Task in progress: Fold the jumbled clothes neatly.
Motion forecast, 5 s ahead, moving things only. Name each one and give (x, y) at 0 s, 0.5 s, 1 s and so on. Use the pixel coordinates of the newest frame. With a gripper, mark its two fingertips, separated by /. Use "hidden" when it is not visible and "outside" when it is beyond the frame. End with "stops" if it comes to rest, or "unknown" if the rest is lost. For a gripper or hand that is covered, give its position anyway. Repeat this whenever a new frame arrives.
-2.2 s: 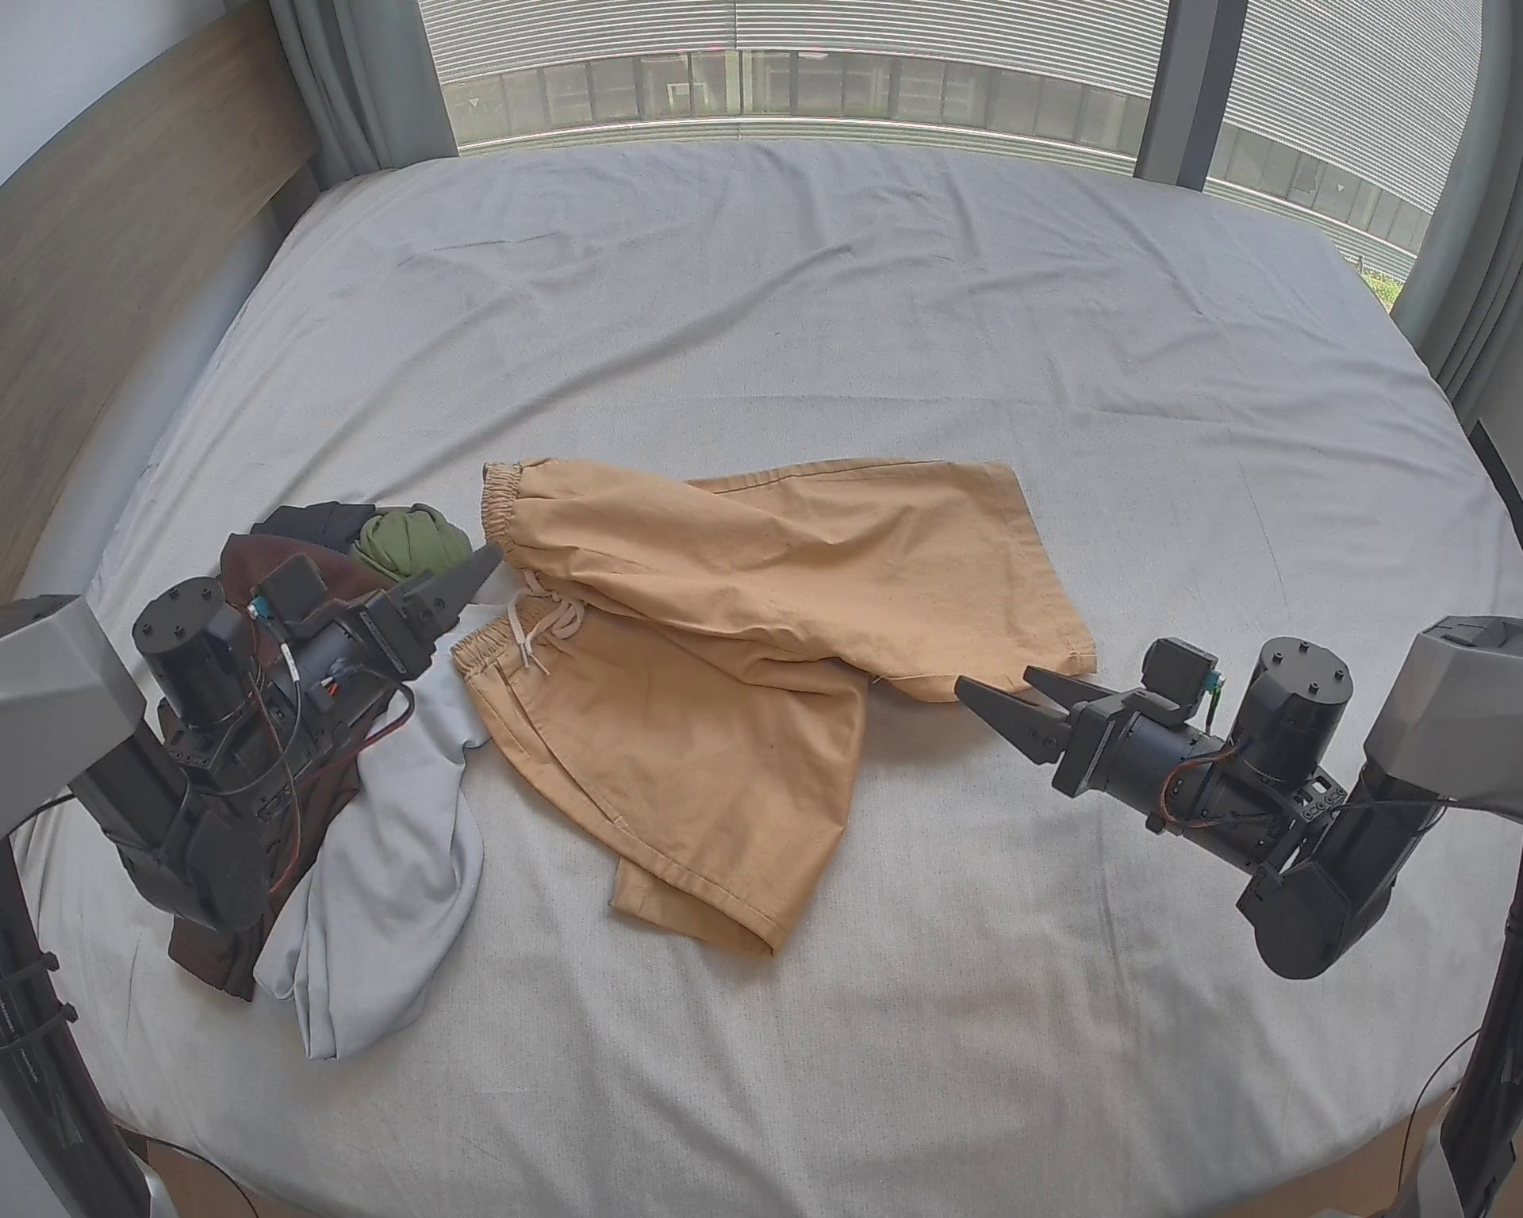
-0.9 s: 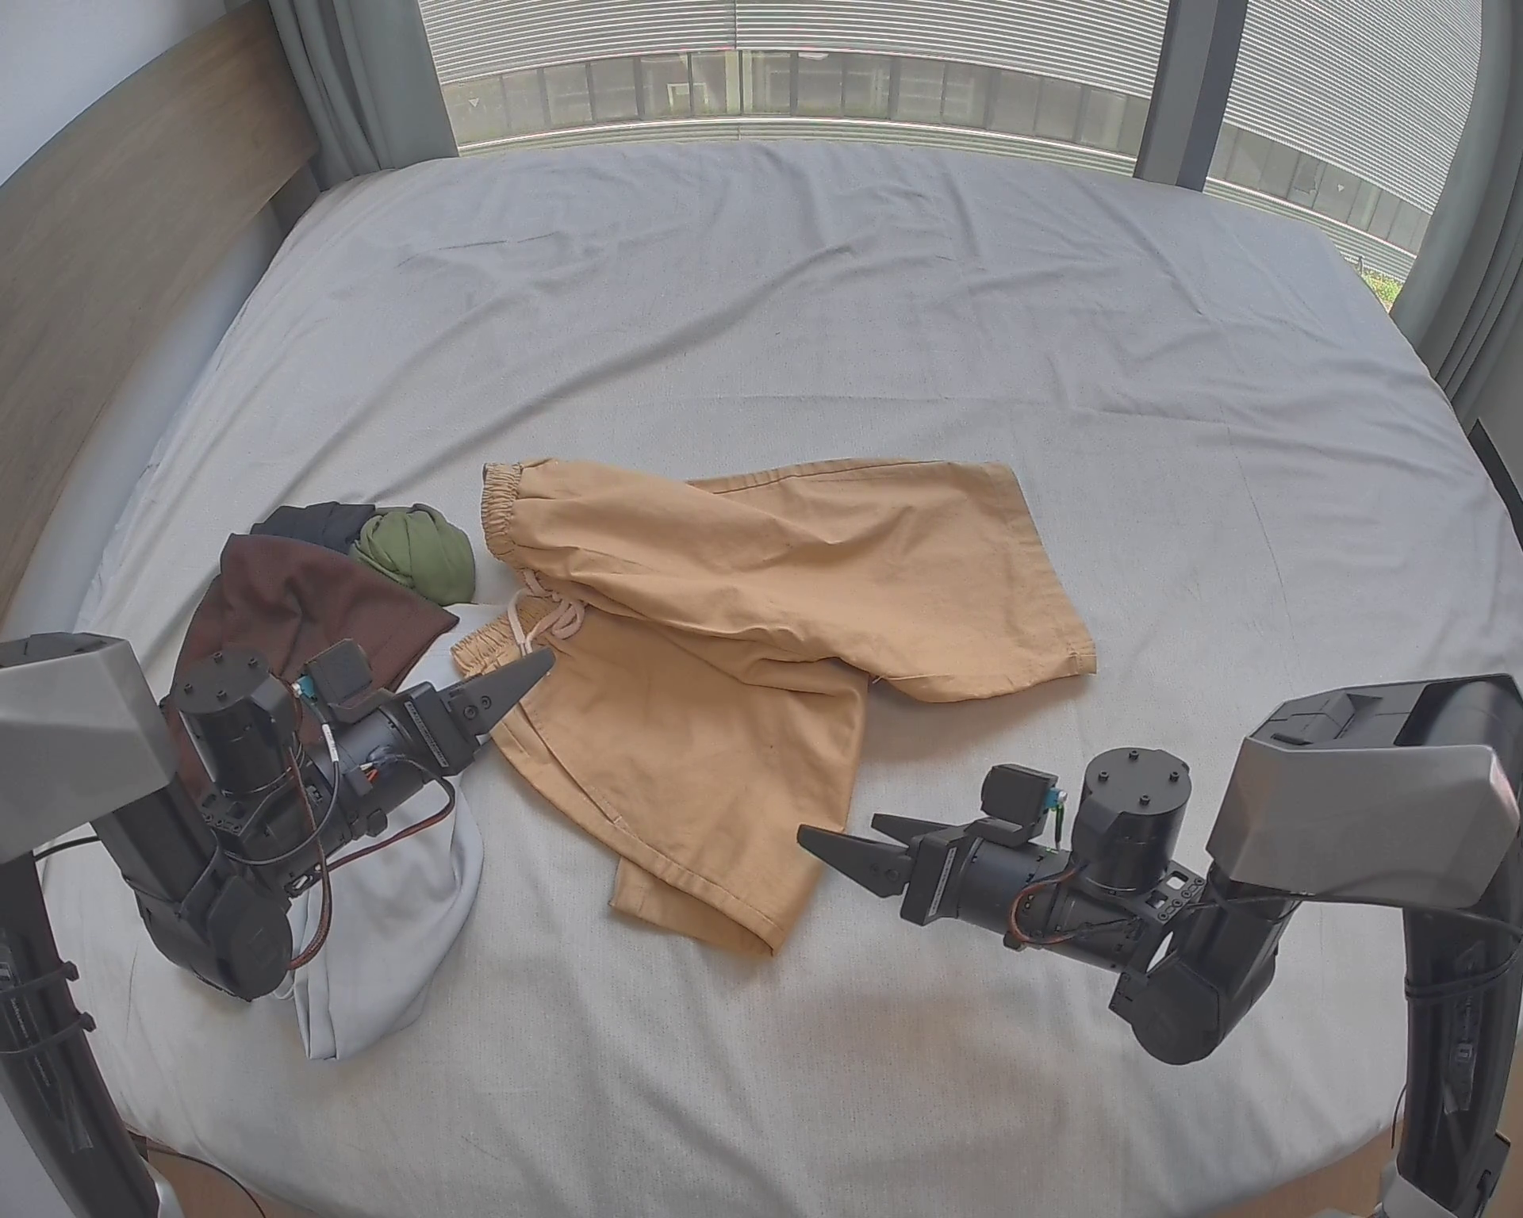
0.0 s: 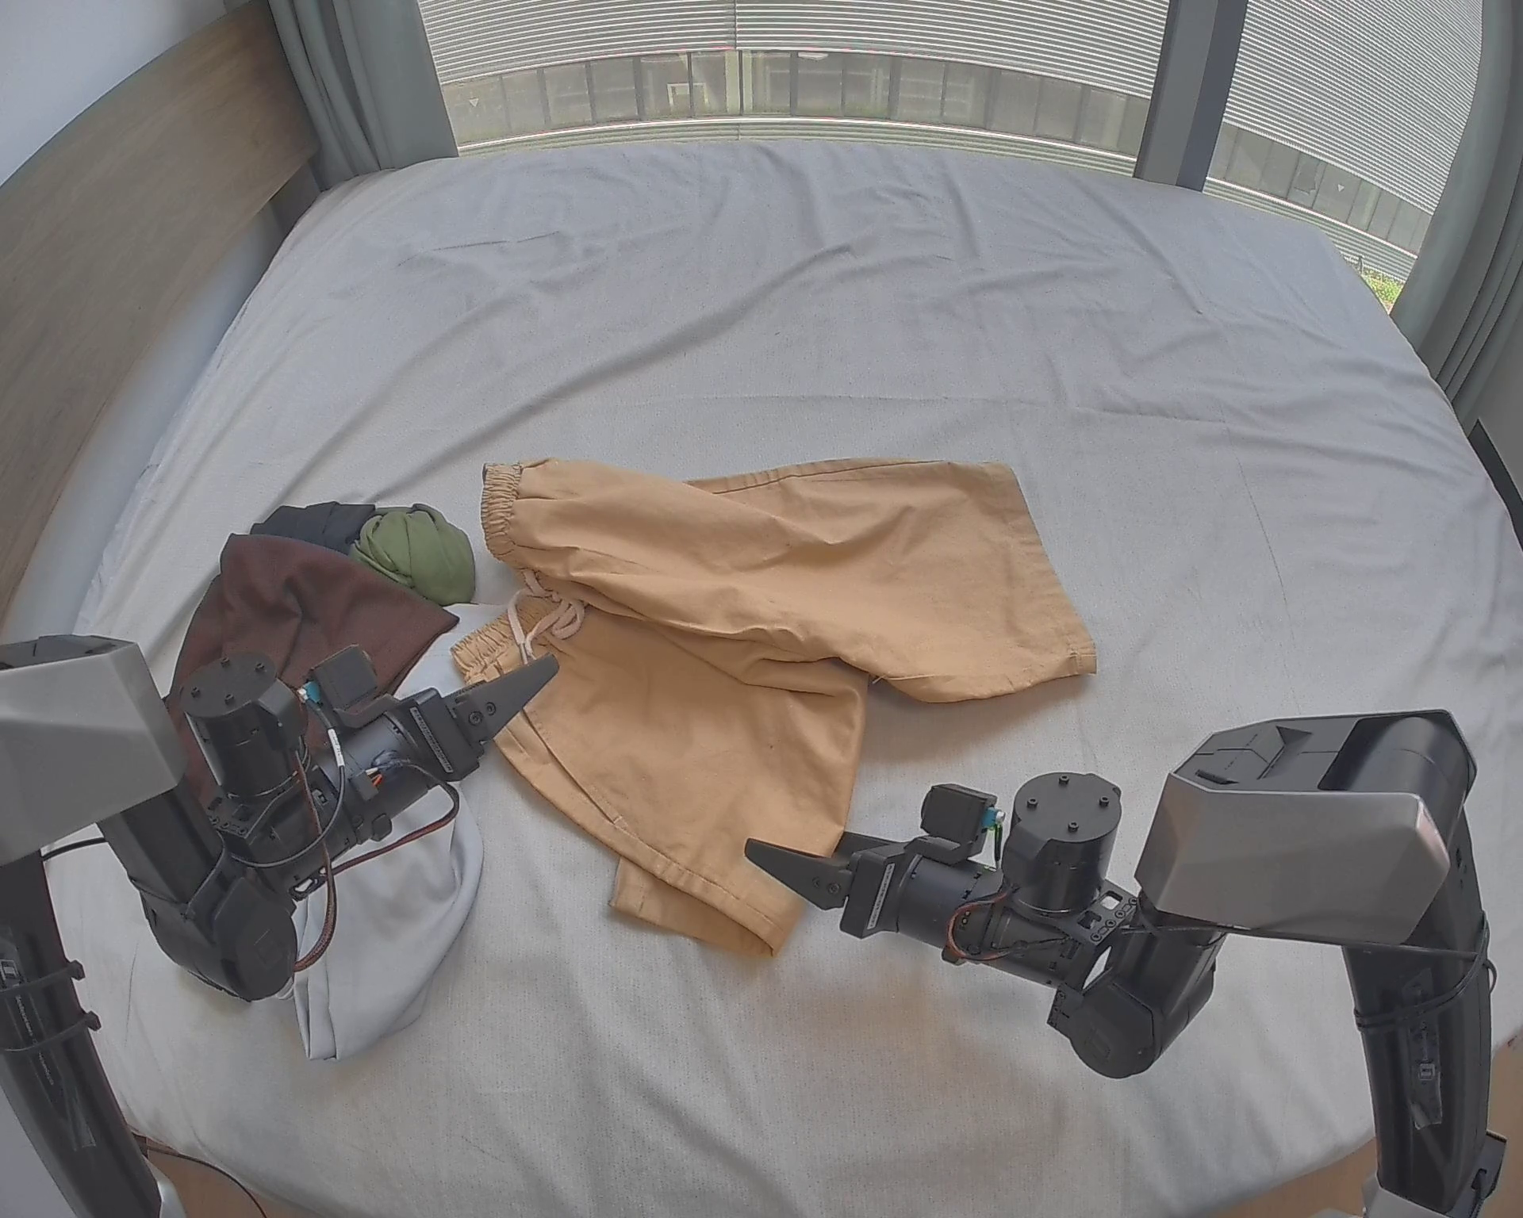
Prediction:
tan drawstring shorts: (757, 659) (757, 659) (757, 659) (757, 659) (757, 659) (759, 662) (772, 675) (785, 689) (795, 692) (783, 668) (776, 652)
robot's right gripper: (752, 838)/(824, 829) (791, 862)/(796, 862) (831, 877)/(835, 877) (788, 861)/(865, 855) (715, 824)/(796, 822) (714, 836)/(731, 835) (752, 872)/(756, 872) (813, 901)/(817, 901) (872, 882)/(876, 882) (777, 801)/(781, 800) (692, 752)/(696, 752)

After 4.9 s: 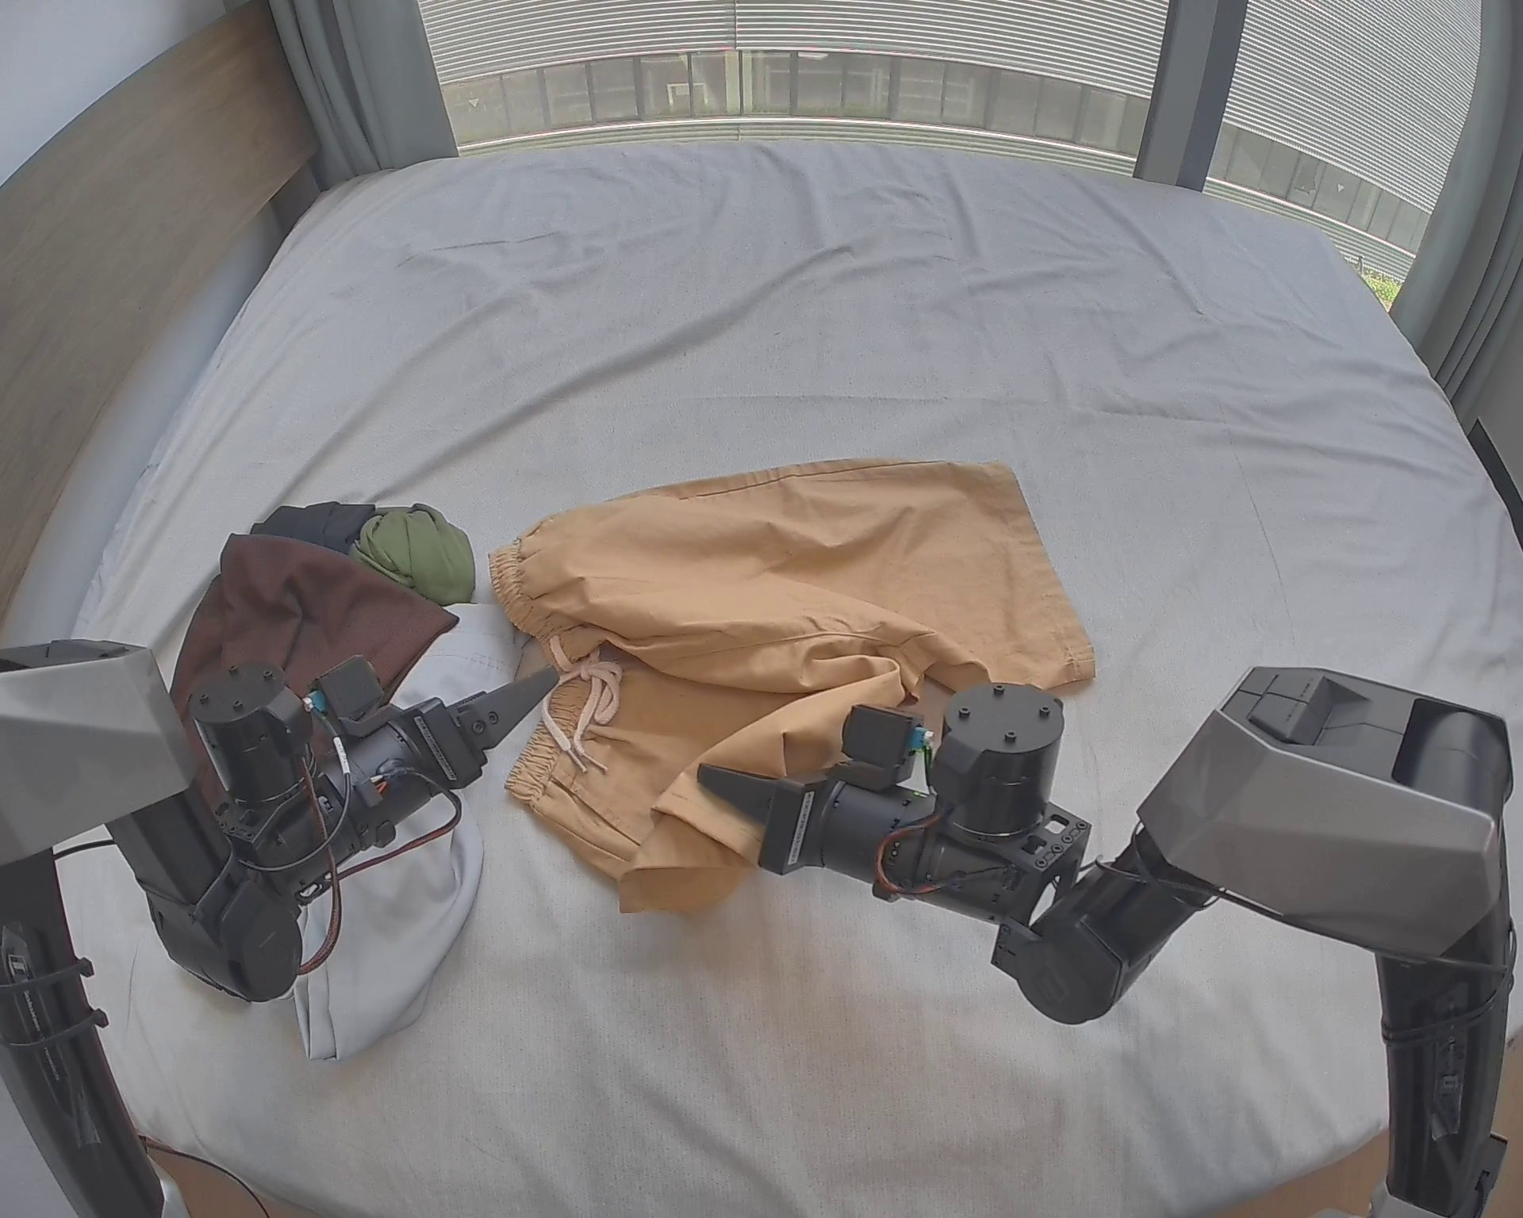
robot's right gripper: (705, 766)/(709, 765) (649, 683)/(653, 682) (647, 667)/(651, 667) (614, 636)/(708, 645) (705, 677)/(804, 684) (684, 777)/(787, 746) (660, 819)/(754, 738) (638, 803)/(726, 717) (634, 789)/(722, 707) (658, 759)/(712, 712) (688, 727)/(693, 723)

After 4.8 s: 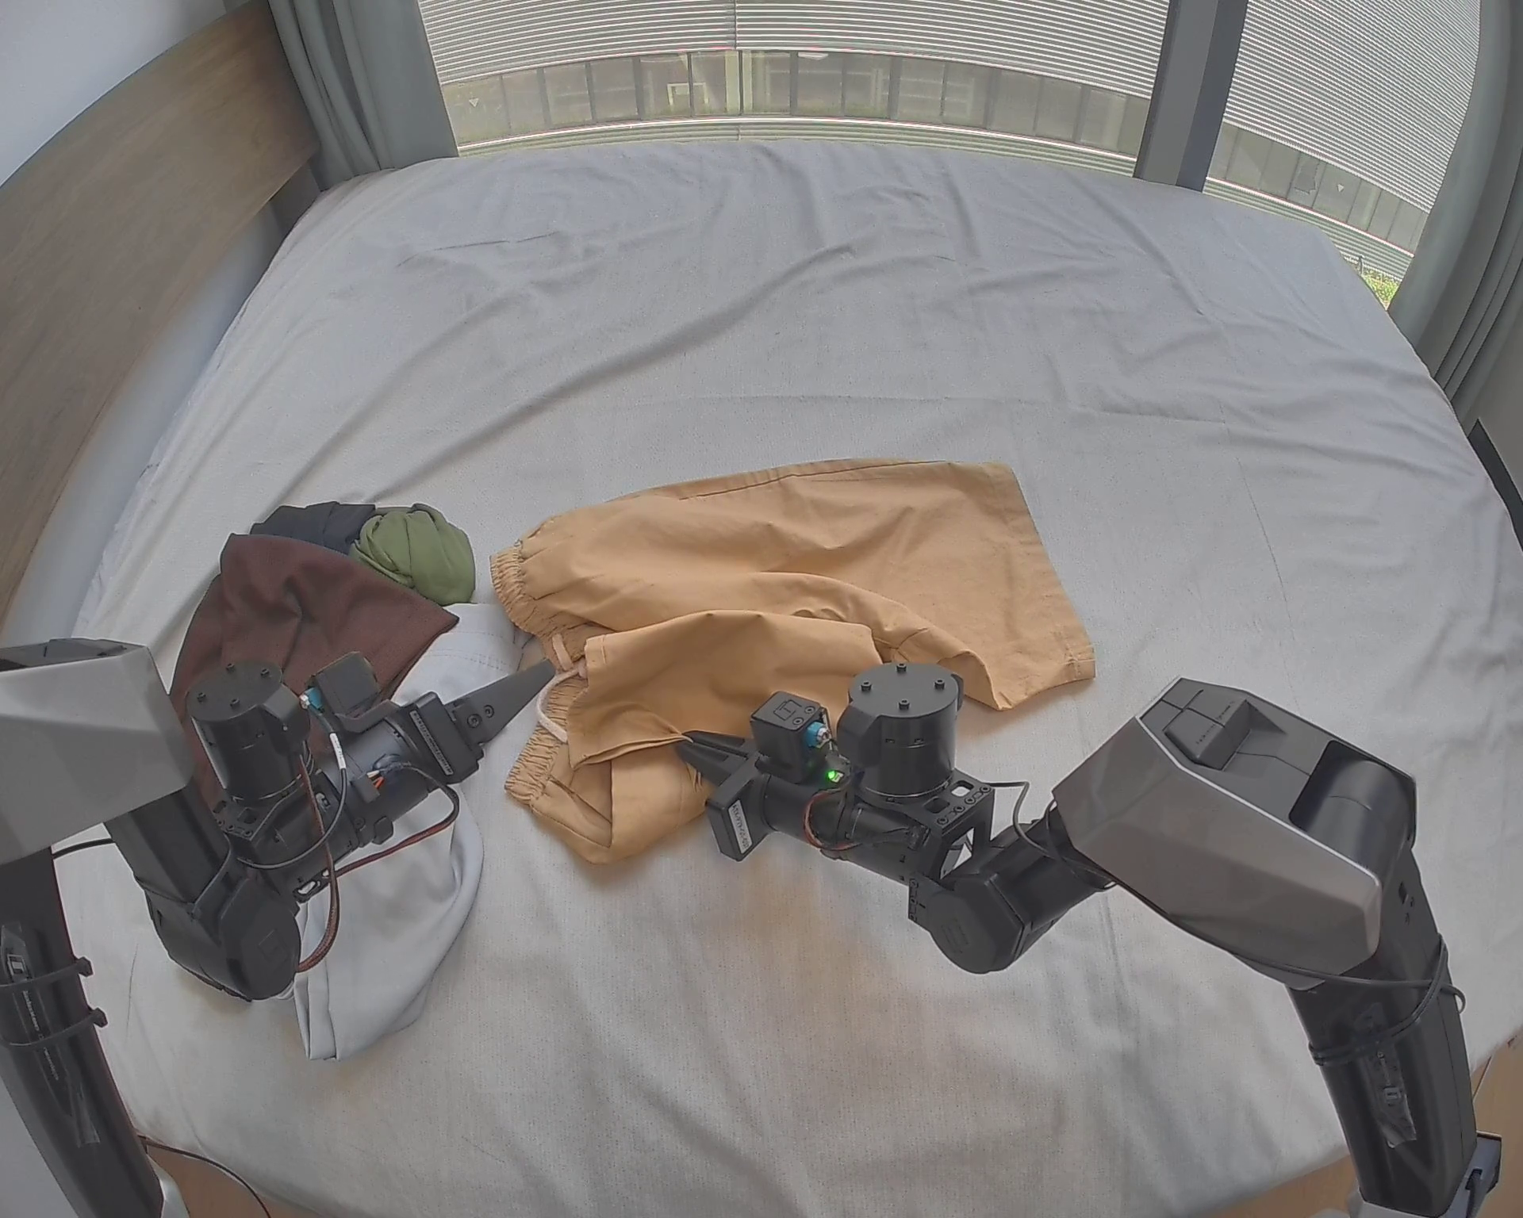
tan drawstring shorts: (773, 633) (779, 633) (785, 641) (790, 649) (792, 654) (792, 660) (793, 669) (795, 682) (798, 690) stops
robot's left gripper: (484, 692)/(547, 668) (483, 691)/(546, 666) (484, 690)/(547, 666) (487, 693)/(551, 669) (489, 698)/(552, 673) (491, 700)/(556, 676) (492, 702)/(556, 678) (492, 701)/(556, 677) (492, 701)/(556, 678) (492, 703)/(556, 679) (501, 757)/(565, 732)
robot's right gripper: (683, 735)/(688, 731) (738, 727)/(743, 722) (912, 661)/(918, 657) (995, 602)/(1000, 599) (1042, 565)/(1047, 562) (1028, 631)/(1033, 627) (992, 718)/(996, 713) (994, 814)/(998, 809) (993, 866)/(1002, 854) (977, 890)/(1056, 799) (1014, 832)/(1099, 752)

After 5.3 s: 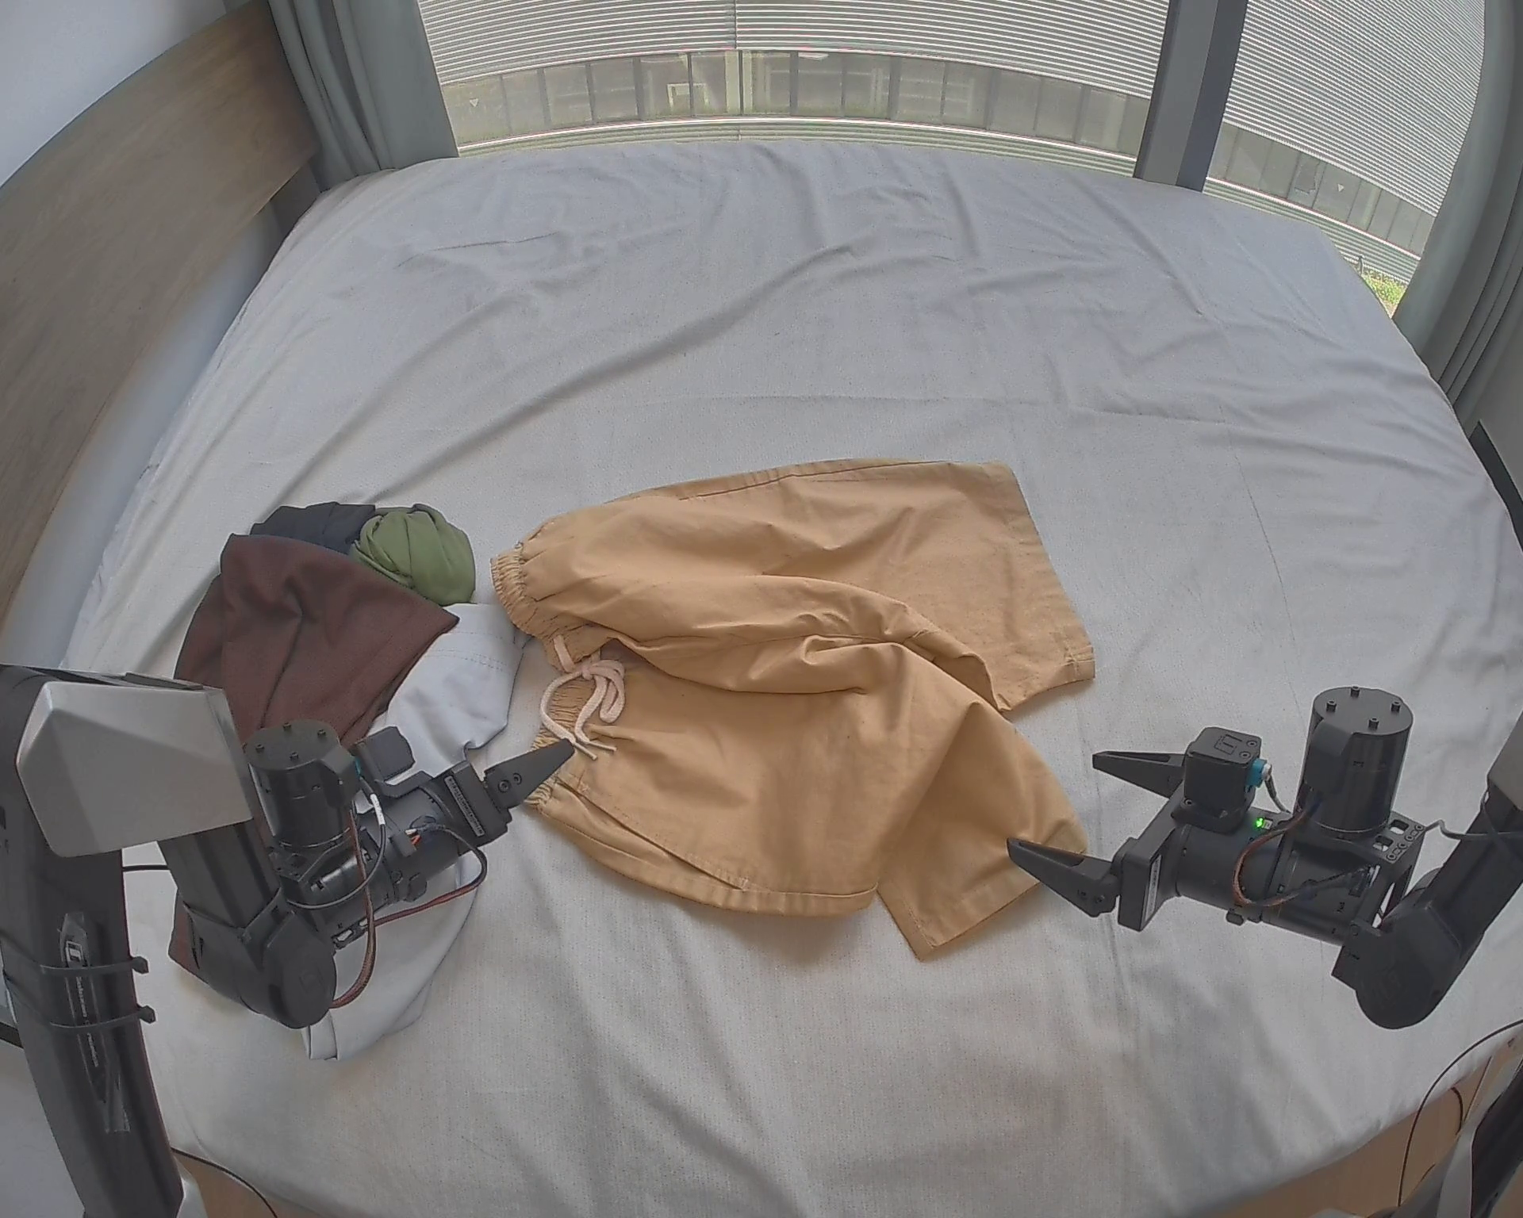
tan drawstring shorts: (802, 695) (802, 695) (798, 700) (781, 712) (774, 715) (771, 716) (771, 716) (773, 721) (777, 742) (784, 758) (787, 771)
robot's left gripper: (504, 778)/(567, 747) (543, 783)/(569, 768) (537, 792)/(542, 789) (462, 837)/(467, 834) (444, 824)/(448, 821) (445, 816)/(449, 813) (447, 816)/(451, 814) (447, 818)/(451, 816) (442, 844)/(446, 842) (451, 910)/(456, 909) (457, 954)/(462, 953)
robot's right gripper: (1014, 835)/(1099, 754) (1017, 844)/(1102, 763) (1032, 888)/(1116, 807) (1029, 962)/(1110, 893) (924, 986)/(1004, 947) (887, 955)/(972, 922) (915, 938)/(922, 936) (959, 960)/(964, 957) (1055, 977)/(1060, 975) (1094, 999)/(1099, 997) (1113, 1019)/(1117, 1017)

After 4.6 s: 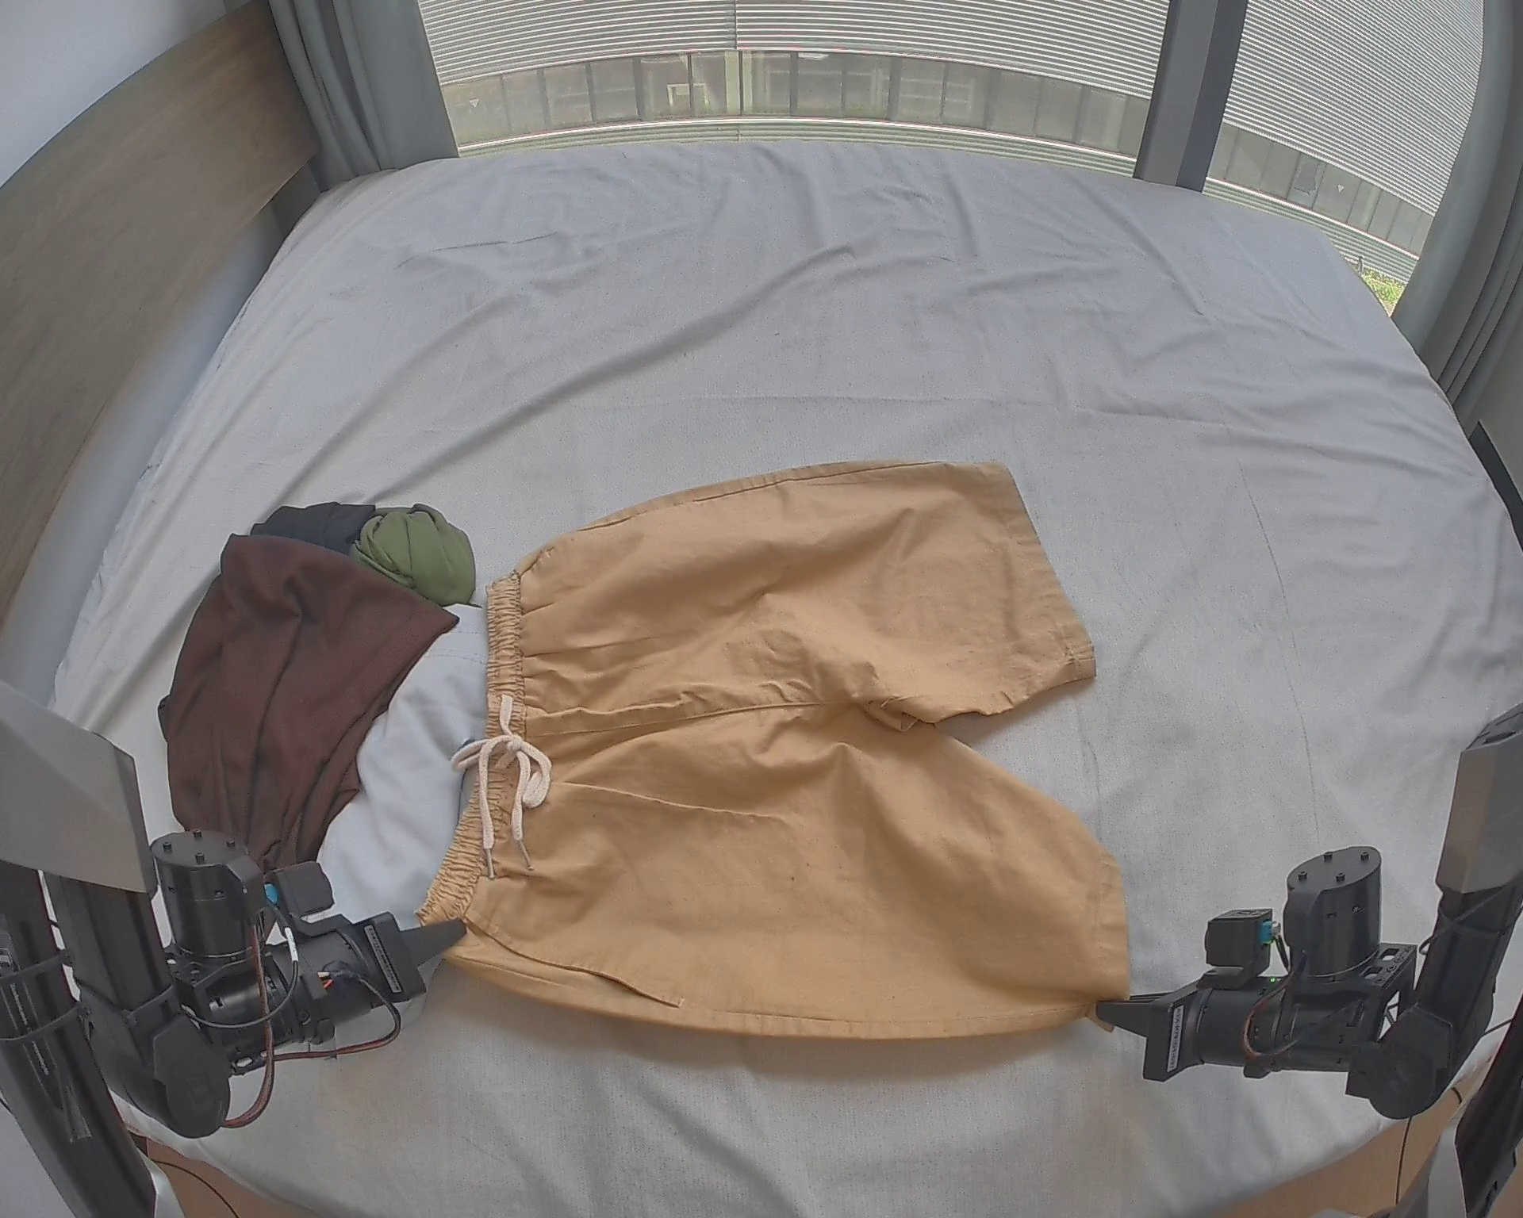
robot's left gripper: (454, 929)/(459, 928) (457, 955)/(462, 954) (434, 955)/(476, 946) (419, 869)/(489, 855) (450, 842)/(520, 834) (475, 862)/(548, 859) (479, 872)/(553, 869) (484, 879)/(558, 876) (491, 888)/(566, 888) (511, 911)/(588, 914) (510, 912)/(587, 915)
robot's right gripper: (1103, 1002)/(1108, 1000) (1113, 1024)/(1118, 1022) (1097, 1028)/(1126, 1015) (1059, 947)/(1136, 930) (1036, 939)/(1111, 934) (1070, 906)/(1144, 901) (1035, 896)/(1098, 906) (1047, 847)/(1089, 858) (1042, 822)/(1084, 840) (1028, 807)/(1062, 834) (1086, 729)/(1102, 769)

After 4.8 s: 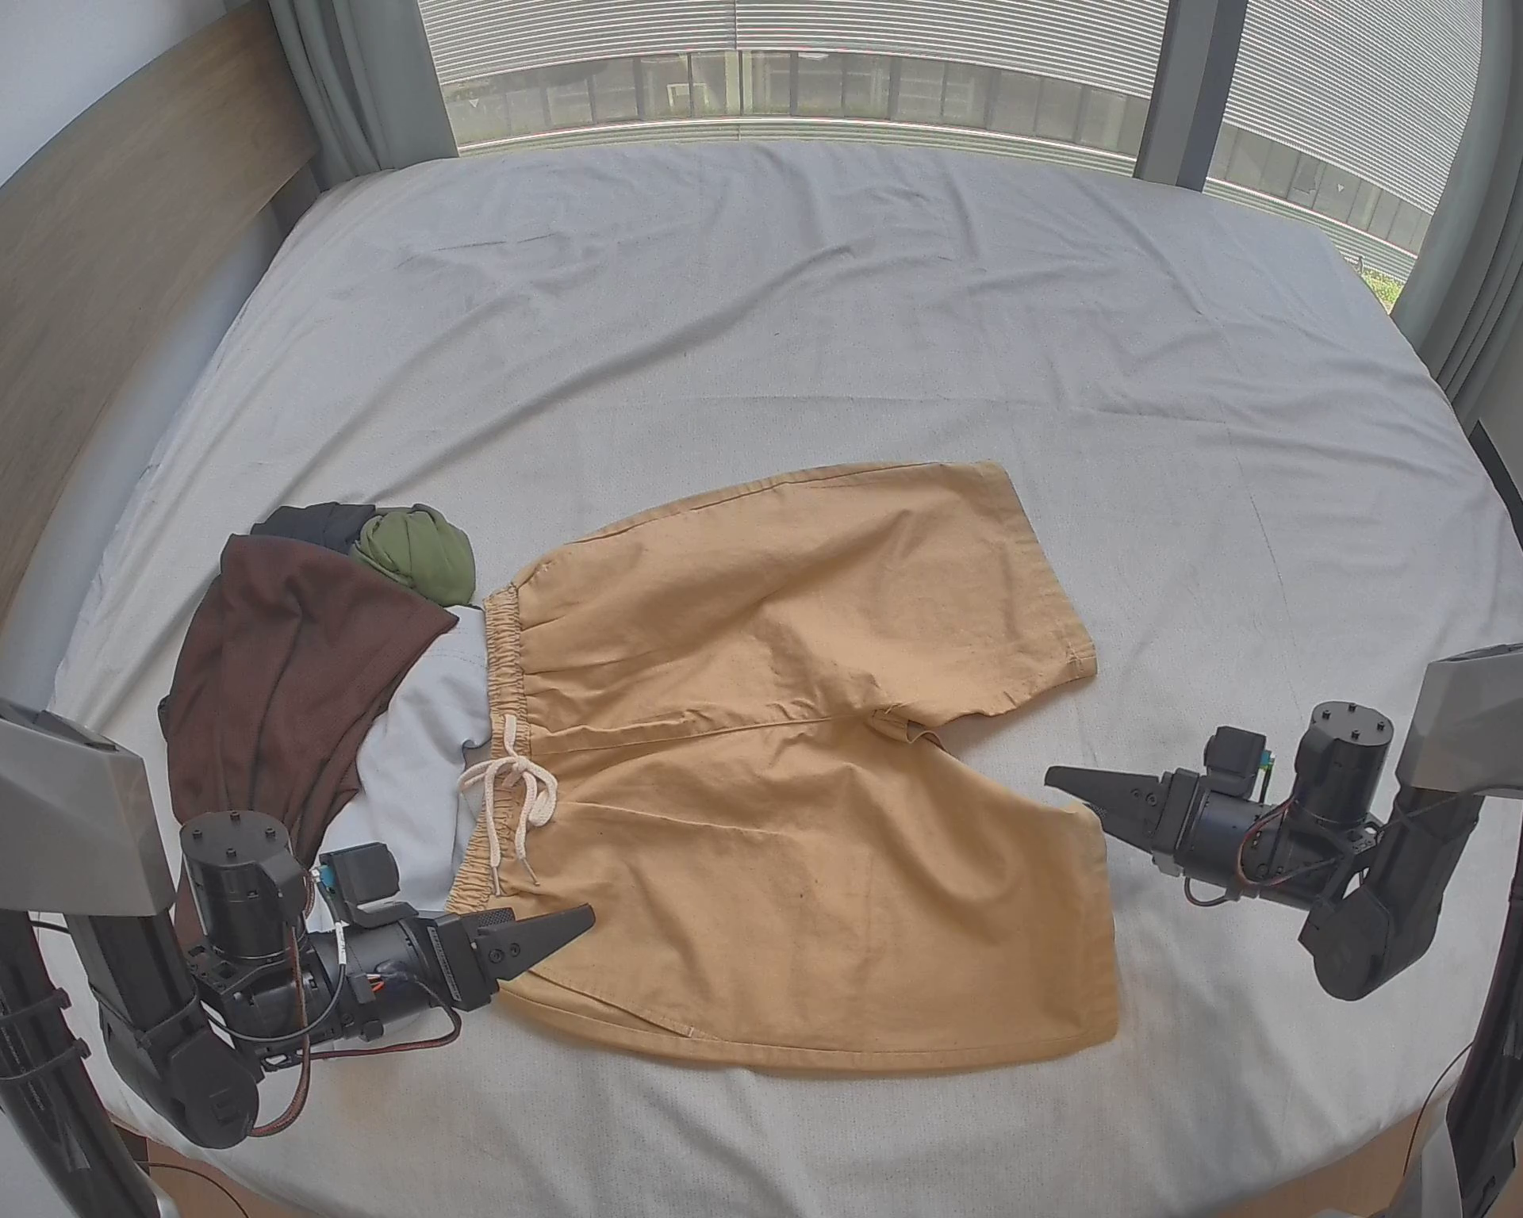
robot's right gripper: (1050, 772)/(1077, 803) (1119, 694)/(1133, 735) (1092, 804)/(1125, 823) (1031, 835)/(1065, 852) (1026, 713)/(1047, 748) (1060, 714)/(1083, 750) (1043, 830)/(1080, 843) (1016, 773)/(1040, 801) (1020, 728)/(1046, 760) (1031, 715)/(1050, 737) (1062, 710)/(1064, 712)

